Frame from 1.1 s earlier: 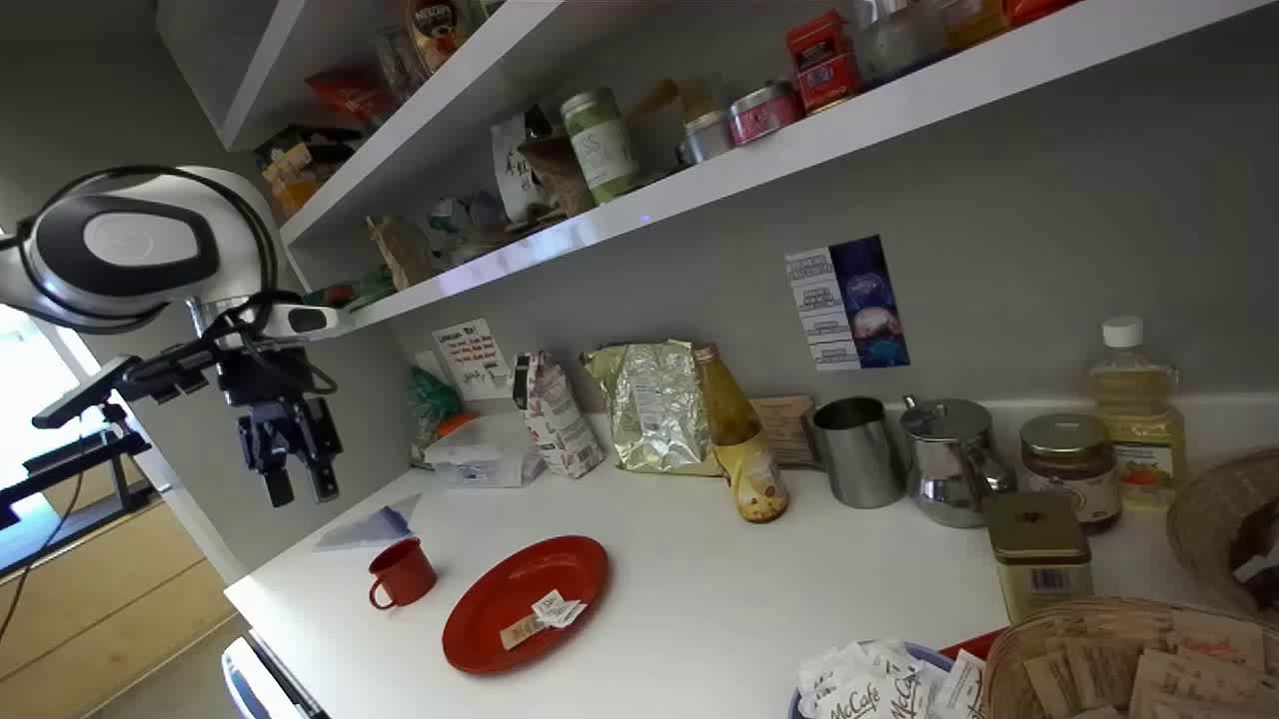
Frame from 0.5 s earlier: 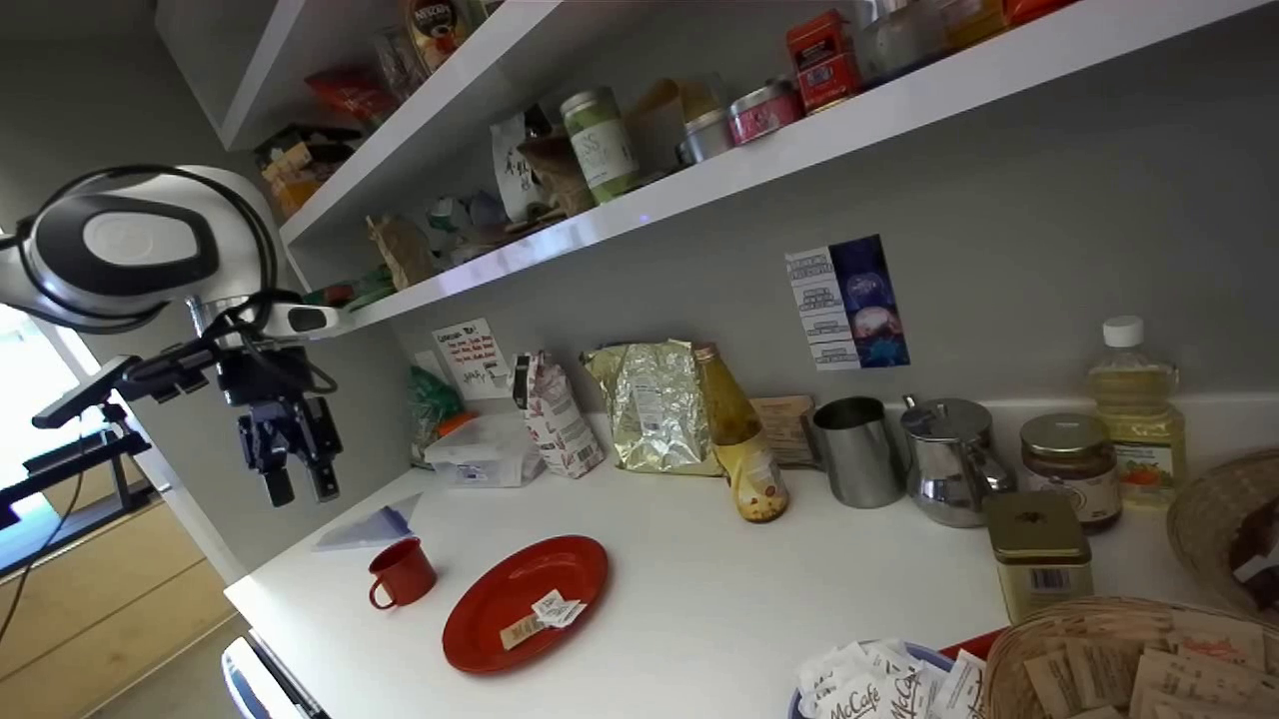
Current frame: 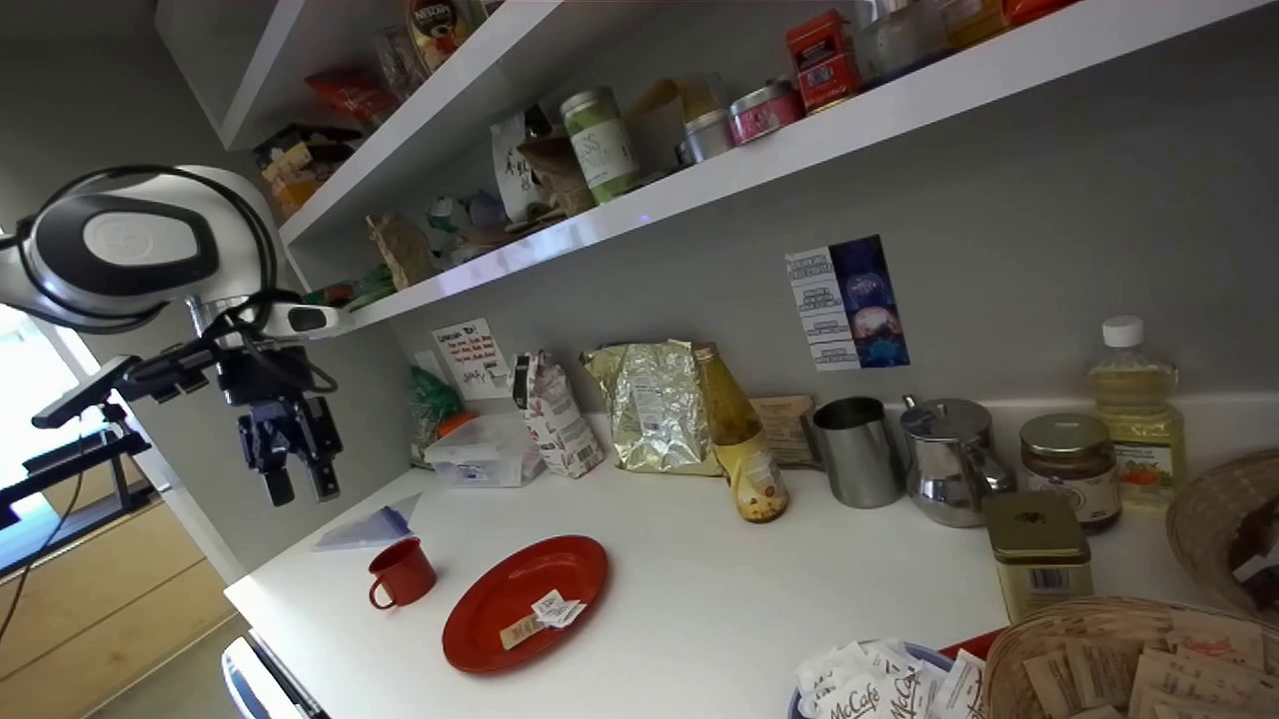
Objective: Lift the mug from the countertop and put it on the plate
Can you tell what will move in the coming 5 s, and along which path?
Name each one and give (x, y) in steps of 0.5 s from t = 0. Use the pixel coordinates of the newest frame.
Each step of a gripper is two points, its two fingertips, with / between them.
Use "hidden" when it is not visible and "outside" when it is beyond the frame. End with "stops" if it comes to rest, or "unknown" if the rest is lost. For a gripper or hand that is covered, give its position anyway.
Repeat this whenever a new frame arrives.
red mug: (402, 573) (402, 573) (402, 573) (402, 573) (402, 573) (402, 573) (402, 573) (402, 574) (402, 570) (404, 550) (405, 530)
gripper: (330, 501)/(288, 506) (344, 464)/(302, 474) (358, 478)/(317, 486) (371, 503)/(333, 509) (412, 529)/(378, 533) (437, 549)/(404, 552) (432, 548)/(398, 552) (421, 563)/(386, 567) (412, 585)/(391, 587) (405, 585)/(402, 585) (415, 546)/(412, 546)

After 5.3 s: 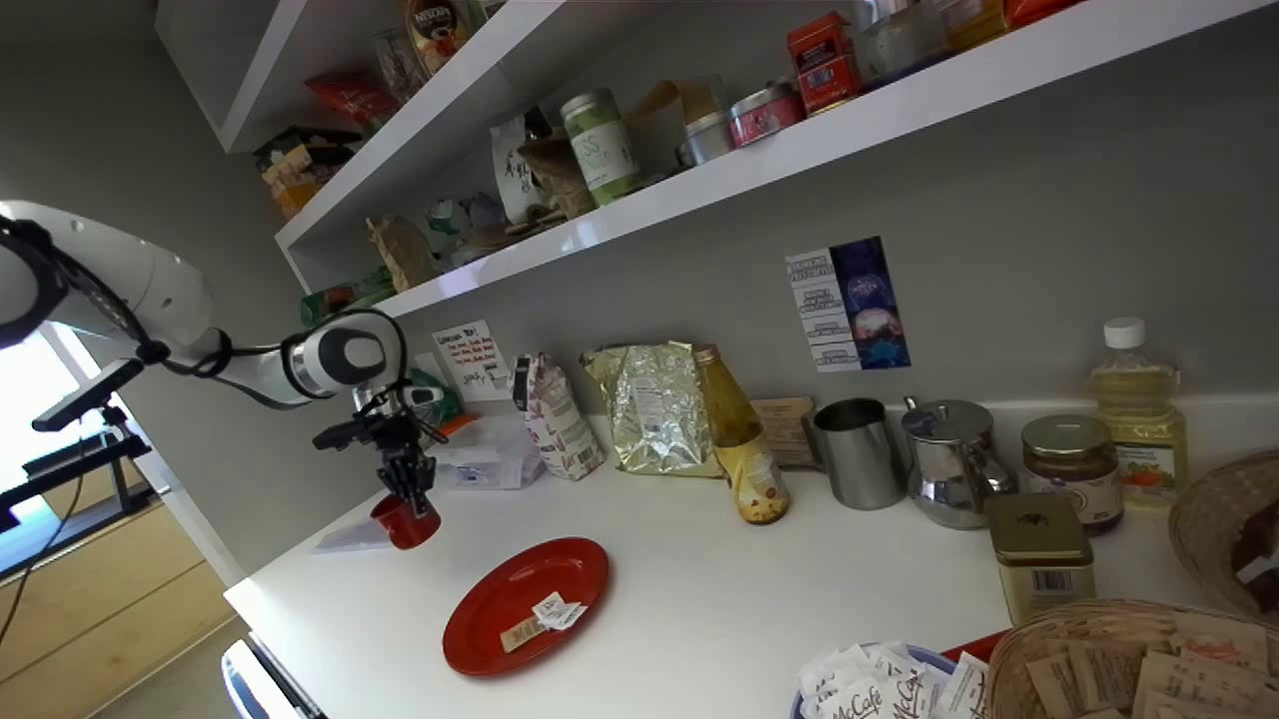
red mug: (406, 519) (422, 533) (467, 556) (489, 562) (484, 563) (472, 570) (471, 573) (488, 583) (497, 590) stops
gripper: (423, 518)/(420, 518) (439, 528)/(436, 528) (477, 560)/(475, 559) (522, 576)/(519, 575) (496, 565)/(493, 564) (486, 574)/(483, 573) (487, 575)/(485, 574) (505, 589)/(503, 588) (517, 594)/(512, 592) stops

